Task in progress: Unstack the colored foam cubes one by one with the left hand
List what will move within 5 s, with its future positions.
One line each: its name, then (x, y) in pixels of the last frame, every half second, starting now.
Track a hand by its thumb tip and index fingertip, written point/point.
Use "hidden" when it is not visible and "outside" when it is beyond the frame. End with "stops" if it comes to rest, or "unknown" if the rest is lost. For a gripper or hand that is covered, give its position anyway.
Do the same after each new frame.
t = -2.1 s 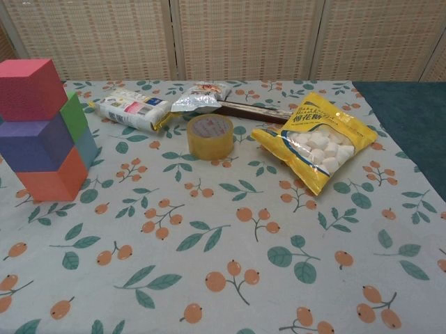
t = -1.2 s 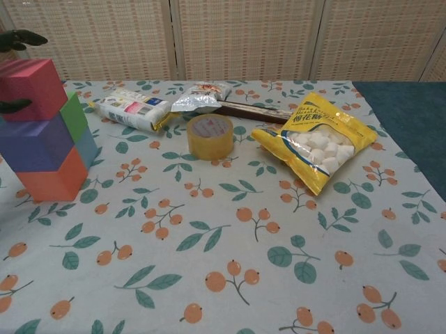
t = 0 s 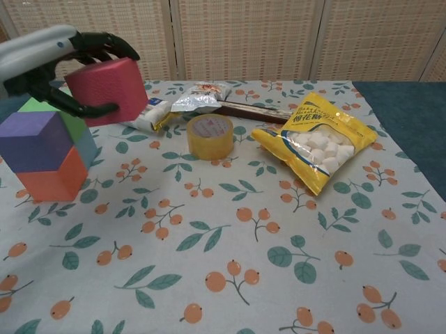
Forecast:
pink foam cube: (107, 91) (197, 180) (218, 198) stops
purple foam cube: (34, 141) (34, 141) (34, 141) (34, 141) (34, 141) (34, 141) (73, 151) (132, 167) (132, 170) (133, 171) (137, 164)
orange foam cube: (52, 174) (52, 174) (52, 174) (52, 174) (52, 174) (52, 174) (68, 172) (92, 170) (91, 173) stops
left robot hand: (118, 106)/(139, 58) (207, 199)/(231, 152) (202, 201)/(229, 133) (130, 172)/(161, 102) (64, 150)/(92, 77) (0, 155)/(12, 85) (43, 170)/(64, 101) (113, 170)/(139, 102) (128, 183)/(154, 127) (129, 189)/(153, 135) (140, 177)/(158, 121)

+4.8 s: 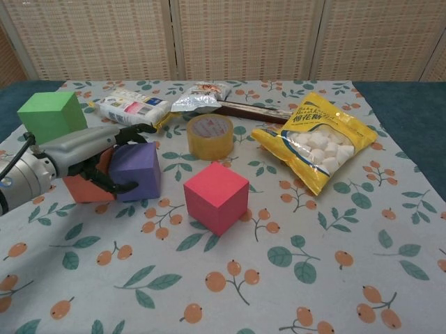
purple foam cube: (135, 171) (141, 152) (105, 209) (90, 237) (89, 241) stops
green foam cube: (54, 118) (54, 118) (54, 118) (54, 118) (54, 118) (58, 115) (64, 116) (67, 104) (123, 105) (155, 123) (125, 131)
left robot hand: (137, 184)/(156, 131) (143, 167)/(162, 106) (104, 231)/(139, 157) (79, 231)/(119, 148) (47, 146)/(74, 76) (49, 126)/(68, 74) (63, 131)/(80, 82) (70, 119)/(83, 74) (125, 120)/(139, 75) (156, 137)/(171, 95) (128, 143)/(139, 106)

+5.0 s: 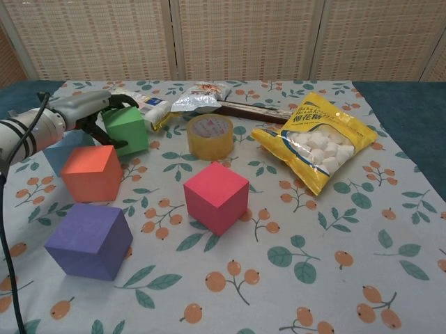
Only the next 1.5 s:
green foam cube: (125, 131) (136, 132) stops
left robot hand: (128, 143)/(139, 106) (137, 144)/(150, 106) (128, 138)/(145, 91) (97, 118)/(119, 56)

